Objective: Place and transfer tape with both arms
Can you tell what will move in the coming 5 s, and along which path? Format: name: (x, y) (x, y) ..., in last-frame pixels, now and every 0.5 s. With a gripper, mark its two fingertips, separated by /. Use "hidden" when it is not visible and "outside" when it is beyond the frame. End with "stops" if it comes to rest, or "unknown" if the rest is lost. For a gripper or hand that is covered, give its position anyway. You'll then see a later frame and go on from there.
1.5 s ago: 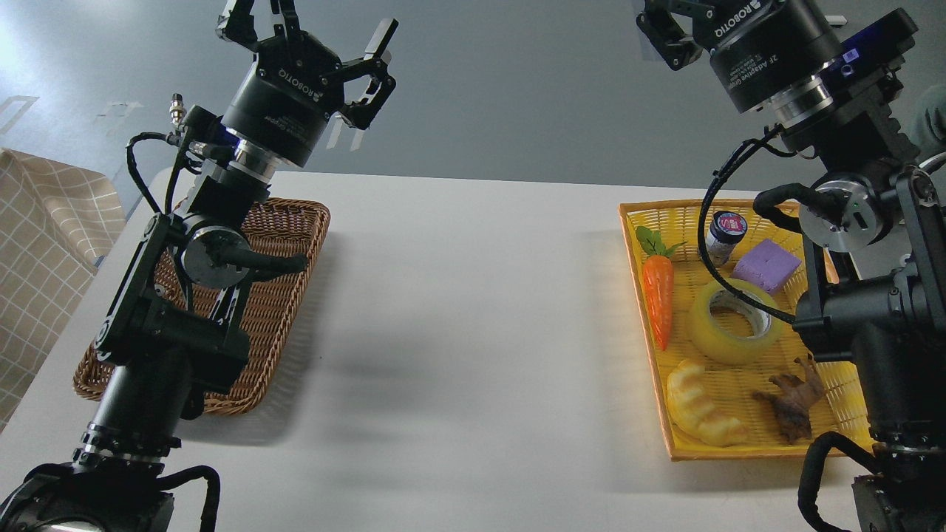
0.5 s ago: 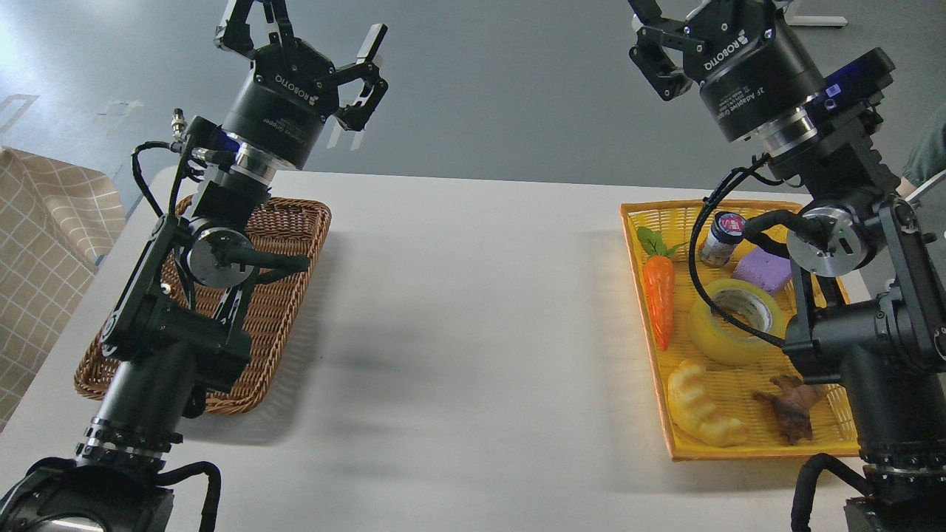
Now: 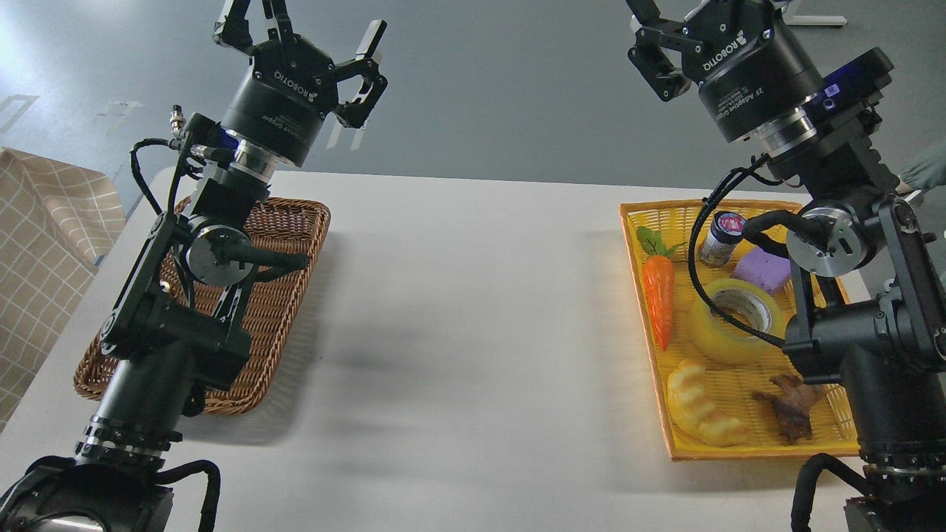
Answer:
robot's left gripper: outside/(373, 17) outside/(362, 22) outside/(356, 11) outside/(352, 18) outside/(346, 21) outside/(346, 29) outside/(342, 36) outside/(341, 38) outside/(327, 43) outside/(321, 41) outside/(319, 41)
robot's right gripper: outside outside outside outside (798, 15)/(802, 75) (863, 5)/(878, 61) (855, 121)/(911, 143) (765, 234)/(829, 228) (749, 279)/(804, 280) (742, 297)/(793, 300) (744, 311)/(782, 313)

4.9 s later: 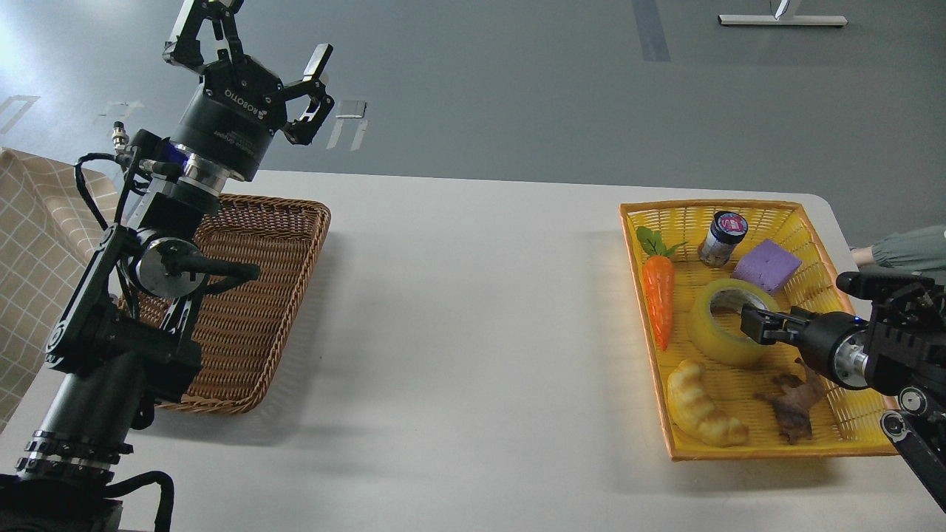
yellow tape roll: (736, 321) (731, 321) (726, 322) (722, 307) (742, 229) (605, 214) (492, 260) (487, 290) (498, 291) (500, 298) (489, 298)
robot's left gripper: outside/(320, 41) outside/(317, 46) outside/(315, 50) outside/(313, 58) (245, 10)/(314, 69) (243, 11)/(312, 69) (237, 18)/(305, 76) (228, 14)/(297, 71) (223, 16)/(293, 73) (217, 20)/(287, 76) (206, 15)/(277, 72)
robot's right gripper: (743, 311)/(786, 313) (746, 317)/(778, 320) (744, 318)/(763, 319) (738, 316)/(751, 317) (775, 231)/(784, 230) (627, 197)/(628, 196) (512, 245)/(512, 244) (513, 280)/(513, 279) (516, 282)/(522, 281) (507, 285)/(539, 278) (496, 227)/(532, 230)

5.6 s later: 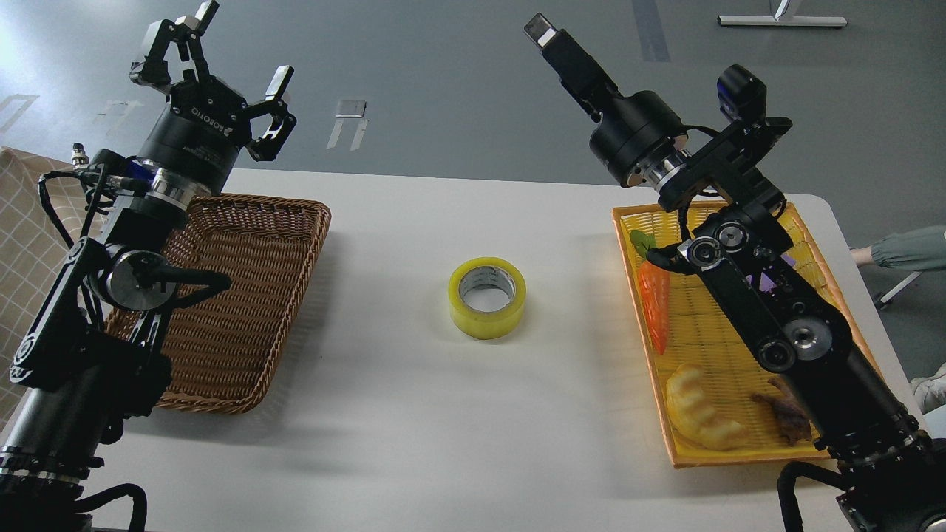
robot's left gripper: (209, 4)/(281, 64) outside/(292, 41) outside/(304, 13) outside/(303, 31) (357, 16)/(379, 75) (498, 118)/(450, 137) (501, 205)/(449, 203) (508, 230)/(457, 220) (524, 258)/(474, 237) (513, 251)/(464, 232) (508, 264)/(459, 249)
robot's right gripper: (533, 20)/(560, 61) outside outside outside outside outside outside outside outside outside outside

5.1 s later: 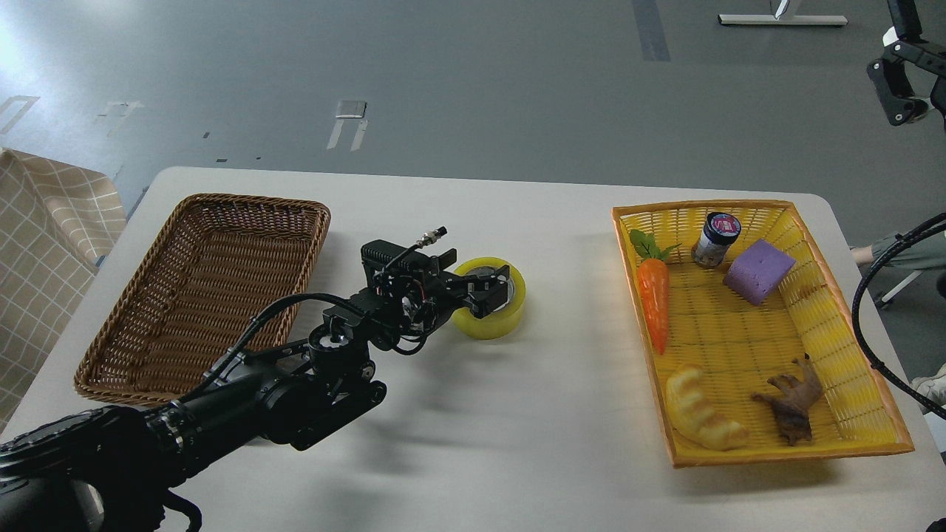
yellow tape roll: (486, 297) (486, 297) (485, 297) (484, 297) (480, 284) (474, 260) (438, 230) (283, 184) (217, 231) (211, 267) (210, 276)
robot's left gripper: (507, 269)/(459, 254) (485, 278)/(437, 263) (469, 277)/(425, 263) (476, 281)/(432, 269) (464, 282)/(445, 276) (458, 283)/(448, 280) (449, 219)/(438, 217) (261, 159)/(248, 157) (193, 210)/(179, 208) (187, 258)/(173, 257) (194, 266)/(171, 265)
robot's right gripper: outside outside outside outside/(895, 20) outside/(895, 22) outside/(891, 33) outside/(889, 31) outside/(890, 26) outside/(871, 33) outside/(870, 38) outside/(868, 41)

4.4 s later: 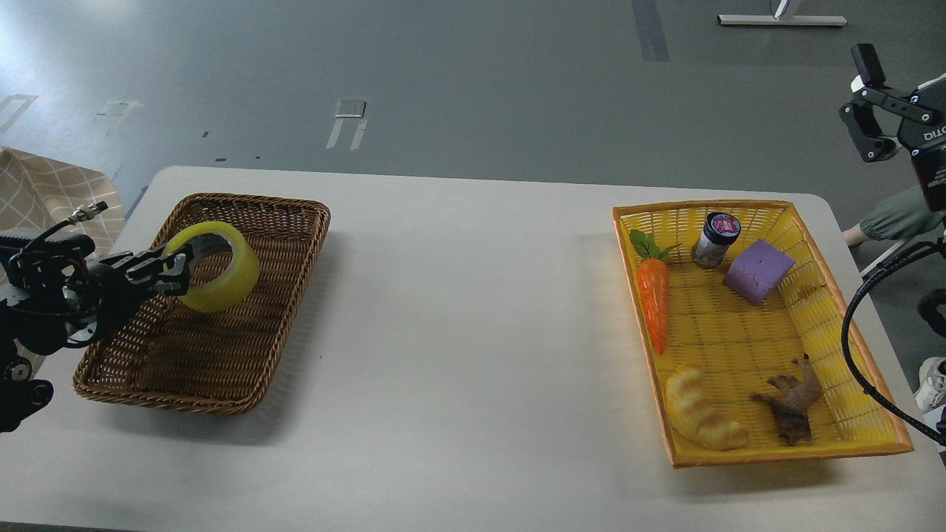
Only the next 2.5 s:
yellow tape roll: (211, 266) (210, 275) (208, 283) stops
robot's left gripper: (188, 251)/(174, 250) (194, 266)/(172, 264) (185, 269)/(128, 265) (204, 156)/(174, 180) outside/(325, 54) outside/(413, 15)
robot's right gripper: outside/(870, 39) outside/(868, 40) outside/(867, 44) outside/(867, 43) outside/(877, 16) outside

